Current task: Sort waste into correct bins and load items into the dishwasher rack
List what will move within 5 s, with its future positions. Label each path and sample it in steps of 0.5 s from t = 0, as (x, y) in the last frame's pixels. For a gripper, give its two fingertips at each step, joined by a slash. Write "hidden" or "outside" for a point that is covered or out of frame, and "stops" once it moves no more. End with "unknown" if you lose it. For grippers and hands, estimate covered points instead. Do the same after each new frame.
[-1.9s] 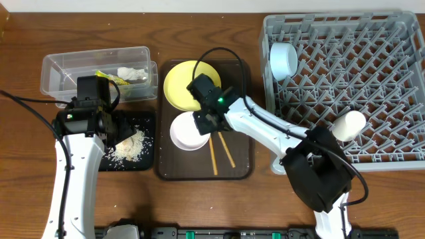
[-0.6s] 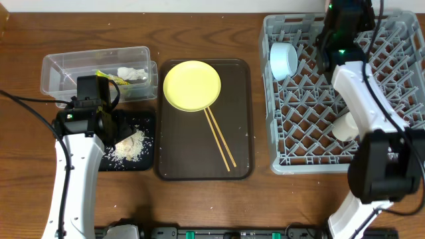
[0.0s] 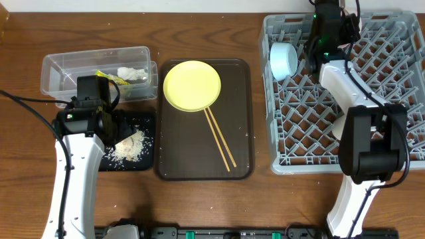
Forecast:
pink bowl: (344, 20) (331, 27) (322, 38) (316, 46) (315, 49) stops
wooden chopstick: (220, 133) (220, 133) (220, 133) (220, 133) (220, 133) (220, 133) (222, 132) (228, 130) (237, 123) (257, 103) (264, 112)
robot's right gripper: (358, 19)/(358, 19) (344, 28)/(344, 28) (335, 52)/(337, 52) (308, 50)/(331, 48) (233, 100)/(250, 92) (217, 133)/(232, 126) (220, 138)/(234, 132) (232, 135)/(233, 135) (237, 134)/(237, 134) (270, 106)/(270, 106) (287, 117)/(287, 117)

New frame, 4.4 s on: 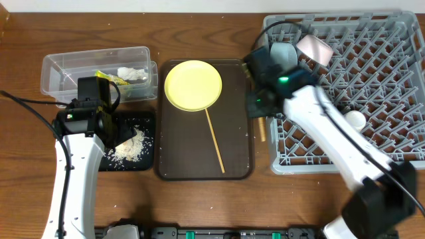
wooden chopstick: (256, 102) (263, 110) (270, 119) (278, 127) stops
wooden chopstick: (214, 137) (214, 137) (214, 137) (214, 137) (214, 137) (214, 137) (217, 138) (220, 138) (241, 118) (273, 103) (285, 110)
robot's right gripper: (261, 106)/(261, 106) (289, 112)/(289, 112) (281, 119)/(289, 118) (268, 98)/(284, 97) (218, 120)/(235, 114) (213, 144)/(222, 140) (223, 145)/(223, 145) (224, 146)/(224, 146) (237, 124)/(237, 124) (285, 112)/(285, 112) (286, 121)/(287, 121)

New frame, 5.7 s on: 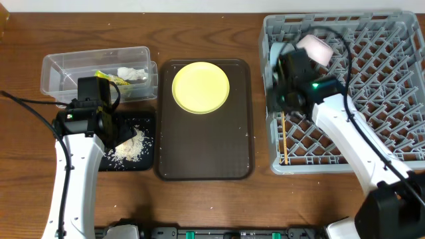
yellow plate: (201, 88) (201, 88) (199, 88) (203, 101) (240, 80) (269, 78) (294, 82) (318, 86) (325, 88) stops
robot's left gripper: (102, 145)/(125, 131) (102, 145)/(125, 131) (102, 145)/(125, 131) (102, 145)/(125, 131) (102, 145)/(125, 131) (102, 145)/(125, 131) (102, 145)/(125, 131) (102, 145)/(125, 131) (102, 142)/(130, 128) (129, 142)/(161, 138) (126, 154)/(160, 150)
robot's right gripper: (265, 97)/(279, 96) (228, 78)/(242, 75) (219, 93)/(228, 92) (229, 98)/(229, 98) (267, 68)/(267, 68) (350, 53)/(350, 53) (366, 63)/(366, 63) (337, 71)/(343, 70) (311, 69)/(336, 68) (284, 96)/(318, 95) (284, 115)/(317, 115)

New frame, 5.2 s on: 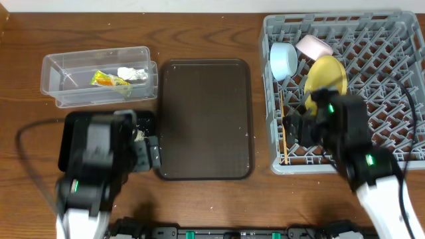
robot's left gripper: (123, 148)/(158, 144) (117, 153)/(153, 150) (117, 153)/(153, 150) (117, 153)/(153, 150) (117, 153)/(154, 150) (117, 153)/(154, 150) (117, 153)/(154, 150) (117, 153)/(154, 150) (116, 155)/(153, 153) (119, 142)/(153, 140) (117, 138)/(150, 134)
robot's right gripper: (284, 119)/(318, 118) (297, 139)/(332, 140) (297, 150)/(332, 151) (308, 138)/(344, 140) (313, 134)/(351, 133) (308, 137)/(345, 134) stops

